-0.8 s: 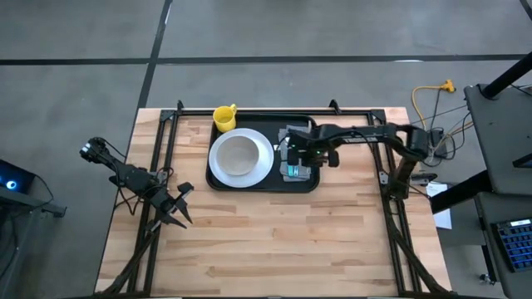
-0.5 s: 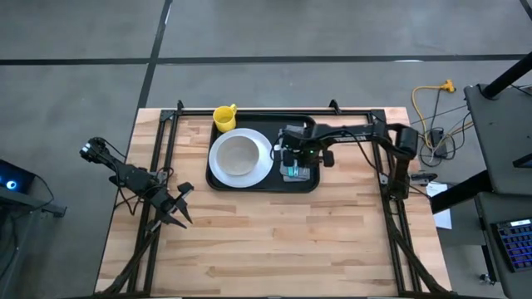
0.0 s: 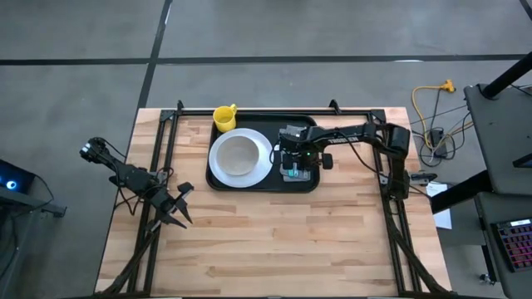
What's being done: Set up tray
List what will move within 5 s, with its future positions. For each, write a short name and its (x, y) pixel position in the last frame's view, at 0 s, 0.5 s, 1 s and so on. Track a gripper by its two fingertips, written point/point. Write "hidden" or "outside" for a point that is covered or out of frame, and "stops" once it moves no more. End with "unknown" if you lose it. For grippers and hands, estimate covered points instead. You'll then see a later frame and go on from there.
robot's right gripper: (305, 171)/(306, 171) (303, 171)/(308, 171) (299, 169)/(303, 168) (300, 166)/(304, 165) (293, 157)/(296, 155) (259, 196)/(259, 192) (281, 178)/(281, 173) (302, 170)/(302, 166) (324, 165)/(325, 162) (335, 168)/(335, 164) (335, 177)/(336, 174)

